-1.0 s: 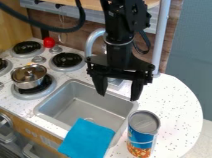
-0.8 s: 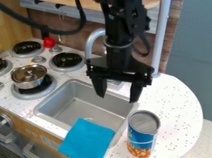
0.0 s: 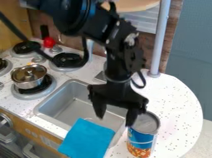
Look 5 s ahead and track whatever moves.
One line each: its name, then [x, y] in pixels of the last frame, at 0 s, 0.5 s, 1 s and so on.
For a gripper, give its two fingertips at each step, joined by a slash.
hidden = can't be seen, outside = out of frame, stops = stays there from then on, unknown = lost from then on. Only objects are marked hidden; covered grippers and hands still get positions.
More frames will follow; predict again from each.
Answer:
blue and orange can: [143, 134] [143, 134] [143, 134] [143, 134] [144, 133] [150, 126] [154, 119] [156, 112] [157, 107] [157, 105] [158, 104]
black robot gripper: [101, 119]/[128, 126] [99, 132]/[125, 142] [104, 144]/[129, 154] [116, 151]/[142, 157] [128, 150]/[153, 157] [136, 141]/[160, 148] [141, 134]/[164, 140] [144, 127]/[166, 131] [141, 120]/[163, 124] [131, 117]/[154, 122] [120, 115]/[145, 119]

